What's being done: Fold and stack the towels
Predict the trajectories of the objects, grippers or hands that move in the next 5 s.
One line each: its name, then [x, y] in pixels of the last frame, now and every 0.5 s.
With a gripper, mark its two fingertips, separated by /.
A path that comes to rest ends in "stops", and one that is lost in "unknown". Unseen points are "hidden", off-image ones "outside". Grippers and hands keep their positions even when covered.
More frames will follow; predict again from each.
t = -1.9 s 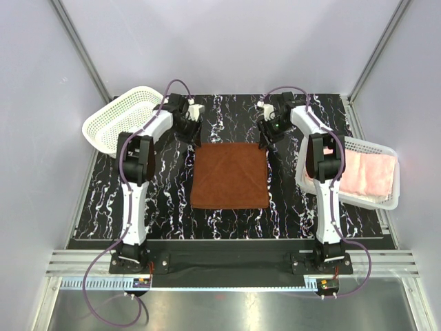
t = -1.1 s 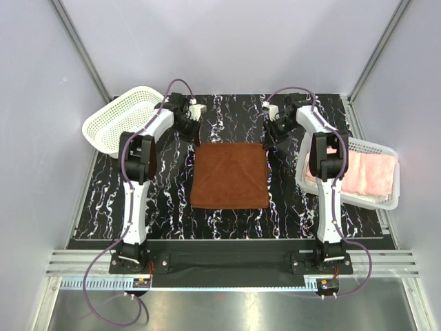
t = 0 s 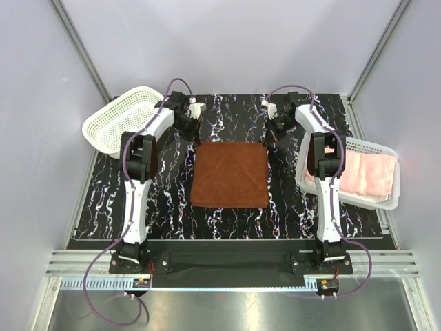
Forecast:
brown towel: [230, 175] [228, 120] [234, 138] [227, 165] [221, 181] [226, 163] stops
robot's left gripper: [199, 144]/[199, 144] [183, 85]/[183, 85] [183, 117]/[183, 117] [179, 153]/[179, 153] [186, 145]/[186, 145] [179, 132]/[187, 132] [182, 160]/[191, 160] [190, 188]/[194, 188] [186, 189]/[189, 189] [185, 181]/[192, 180] [188, 188]/[191, 188]
robot's right gripper: [264, 146]/[264, 146] [275, 92]/[275, 92] [279, 114]/[279, 114] [260, 158]/[260, 158] [251, 141]/[251, 141] [252, 132]/[259, 129] [259, 149]/[269, 150] [261, 180]/[269, 182] [261, 183]/[267, 184] stops

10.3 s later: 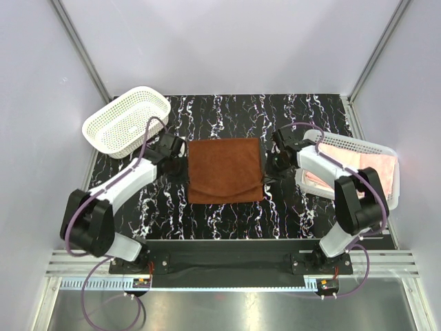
brown towel: [225, 171] [226, 175] [227, 179] [227, 179] [227, 180] [227, 180] [227, 180] [227, 179] [226, 178] [227, 174] [229, 165]
robot's left gripper: [190, 183]/[190, 183] [187, 206]/[187, 206] [185, 204]/[190, 203] [192, 203]/[197, 202] [184, 139]/[193, 139] [185, 149]/[192, 152] [184, 146]/[191, 149] [188, 146]/[190, 147] [189, 147]/[189, 147] [190, 142]/[190, 142] [189, 132]/[189, 132]
robot's right gripper: [262, 182]/[262, 182] [266, 201]/[266, 201] [265, 202]/[269, 203] [263, 199]/[265, 200] [252, 153]/[257, 152] [257, 152]/[263, 149] [256, 148]/[261, 146] [258, 149]/[259, 148] [259, 150]/[259, 150] [259, 141]/[259, 141] [261, 134]/[261, 134]

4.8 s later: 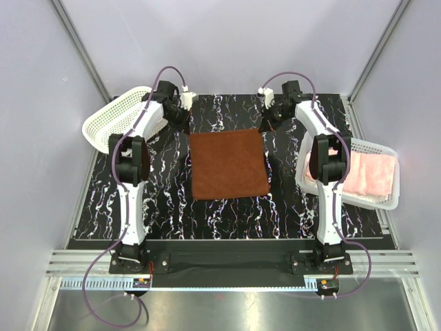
brown towel: [229, 165] [228, 166] [229, 169] [230, 174] [230, 178] [230, 179] stops
robot's left gripper: [189, 134]/[189, 134] [188, 134]/[188, 134] [188, 141]/[188, 141] [190, 159]/[190, 159] [188, 167]/[188, 167] [190, 178]/[190, 178] [189, 184]/[189, 184] [183, 183]/[187, 185] [194, 187]/[198, 188] [183, 179]/[193, 179] [191, 180]/[198, 180]
robot's right gripper: [260, 132]/[260, 132] [262, 137]/[262, 137] [266, 137]/[266, 137] [269, 155]/[269, 155] [267, 163]/[267, 163] [270, 174]/[270, 174] [270, 183]/[270, 183] [269, 185]/[274, 182] [262, 186]/[265, 186] [263, 181]/[271, 181] [261, 174]/[268, 175]

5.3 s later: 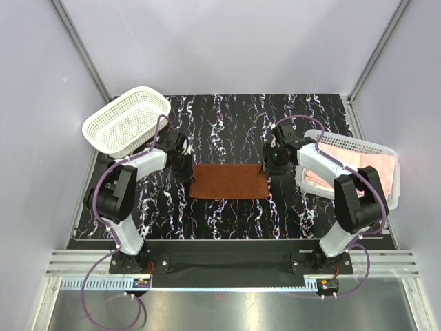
brown towel: [229, 181] [225, 181] [220, 182] [220, 183] [236, 166] [259, 163] [285, 163] [316, 161] [332, 163] [338, 169] [340, 170]
robot's left gripper: [193, 181]/[194, 181] [186, 183]/[186, 183] [184, 183]/[185, 183] [185, 183]/[185, 183] [202, 165]/[202, 165] [202, 153]/[208, 151] [191, 155]/[198, 154] [189, 157]/[196, 156] [189, 151]/[196, 151] [190, 148]/[197, 147] [191, 148]/[198, 147]
robot's right gripper: [260, 173]/[268, 174] [253, 177]/[262, 179] [246, 177]/[254, 178] [251, 181]/[251, 181] [266, 164]/[266, 164] [288, 158]/[288, 158] [318, 153]/[318, 153] [352, 159]/[352, 159] [368, 160]/[368, 160] [370, 168]/[375, 169] [365, 157]/[382, 166]

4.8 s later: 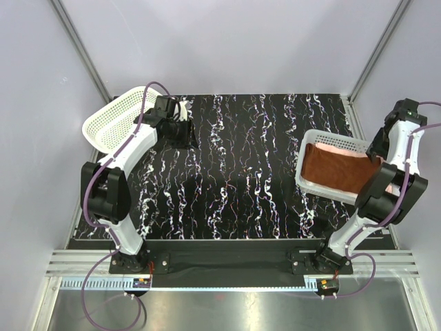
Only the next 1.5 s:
robot's left gripper: [191, 148]/[198, 147] [189, 140]/[205, 140] [179, 127]/[197, 138] [168, 134]/[187, 144]
robot's right gripper: [374, 162]/[392, 170] [321, 134]/[343, 145] [299, 126]/[314, 133] [301, 130]/[318, 134]

